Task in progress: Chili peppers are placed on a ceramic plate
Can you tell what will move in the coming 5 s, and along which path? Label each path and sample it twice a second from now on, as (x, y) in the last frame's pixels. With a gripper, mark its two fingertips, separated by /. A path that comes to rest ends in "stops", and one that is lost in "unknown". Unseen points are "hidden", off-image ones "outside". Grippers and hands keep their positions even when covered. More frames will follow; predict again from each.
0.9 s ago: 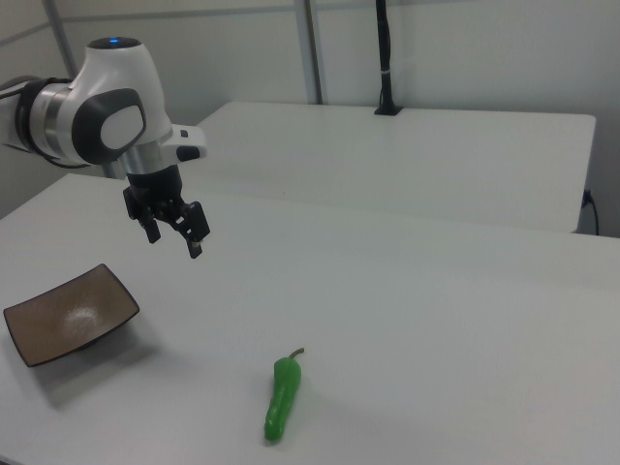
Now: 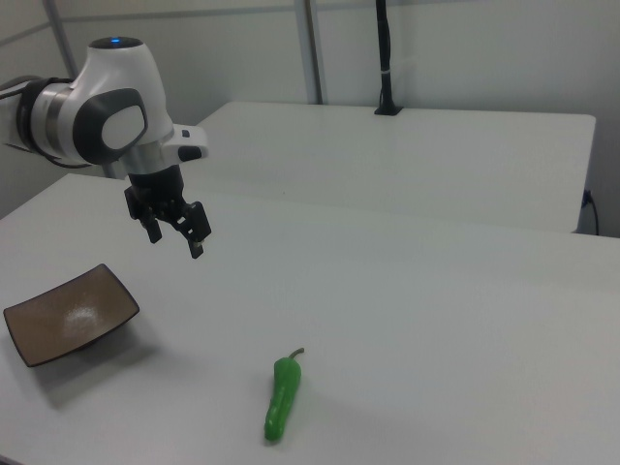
green chili pepper: (283, 397) (283, 397) (283, 397) (283, 397) (283, 397) (283, 396) (284, 388) (269, 369) (221, 329) (173, 288) (128, 270)
gripper: (198, 255)/(160, 241) (211, 258)/(171, 246) (259, 292)/(214, 285) (289, 331)/(241, 326) (306, 365)/(255, 361) (315, 392)/(270, 388) (305, 394)/(283, 392) (299, 364)/(278, 361) (254, 305)/(235, 301) (195, 270)/(177, 267) (142, 264)/(124, 261)

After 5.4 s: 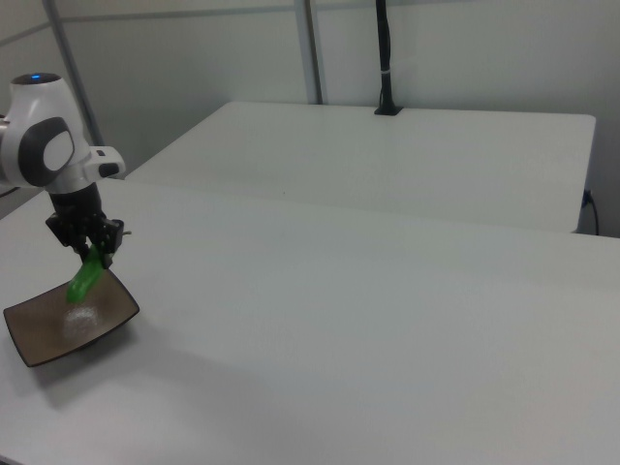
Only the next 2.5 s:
green chili pepper: (90, 270) (84, 303) (82, 311) stops
gripper: (109, 265)/(91, 263) (84, 274)/(64, 272) (94, 271)/(51, 266) (109, 268)/(67, 262) (176, 263)/(138, 254) (202, 259)/(164, 248)

